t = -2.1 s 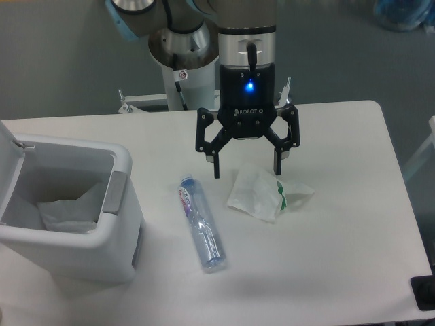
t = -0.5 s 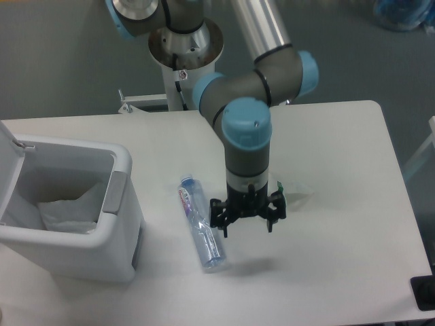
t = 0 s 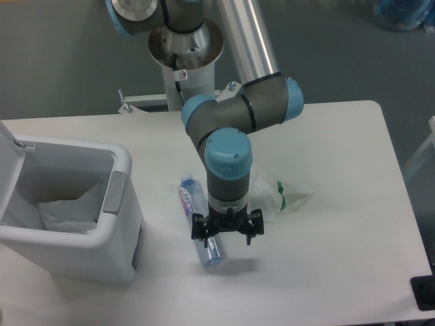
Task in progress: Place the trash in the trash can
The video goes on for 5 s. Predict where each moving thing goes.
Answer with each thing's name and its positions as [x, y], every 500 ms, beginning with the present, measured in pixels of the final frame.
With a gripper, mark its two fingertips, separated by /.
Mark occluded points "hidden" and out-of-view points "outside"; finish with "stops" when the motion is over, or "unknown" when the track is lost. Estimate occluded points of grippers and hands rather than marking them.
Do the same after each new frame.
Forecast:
clear plastic bottle: [202, 224] [202, 224] [202, 224] [204, 224] [211, 224] [218, 231] [236, 249] [263, 258] [249, 233] [205, 205] [148, 188]
gripper: [249, 241]/[210, 244] [238, 247]/[200, 249] [233, 250]/[196, 251] [232, 252]/[196, 253] [230, 252]/[203, 254] [228, 253]/[203, 254] [257, 272]/[226, 275] [306, 258]/[266, 266] [281, 237]/[242, 241] [238, 154]/[191, 154] [133, 133]/[86, 123]

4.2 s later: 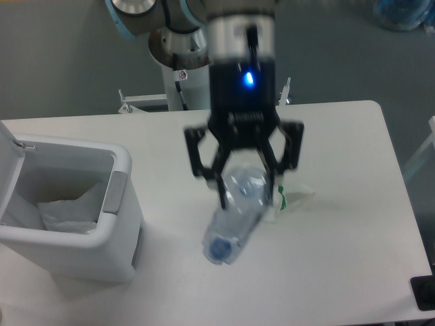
clear plastic bottle: [237, 214] [180, 197] [123, 180] [67, 164] [79, 196] [88, 221] stops
white plastic wrapper with green stripe: [266, 194] [266, 194] [266, 194] [266, 194] [266, 194] [266, 194] [265, 194] [263, 194] [265, 195] [273, 197] [280, 198]
gripper: [264, 200]/[222, 204] [199, 133]/[151, 128] [103, 144]/[58, 133] [85, 152]/[41, 139] [97, 155]/[34, 137] [278, 150]/[232, 161] [301, 176]/[270, 190] [294, 183]/[263, 196] [285, 191]/[264, 199] [277, 195]/[277, 195] [292, 192]/[292, 192]

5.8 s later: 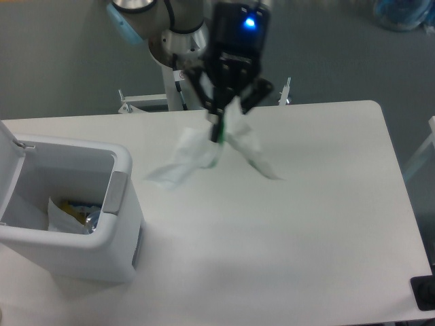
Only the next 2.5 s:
white plastic wrapper with green stripe: [213, 150] [121, 154] [79, 191] [67, 194] [66, 196] [71, 197]
gripper: [222, 138]/[221, 138] [134, 139]/[132, 139] [87, 174]/[86, 173] [70, 179]/[69, 178] [71, 184]/[55, 174] [112, 162]/[63, 140]

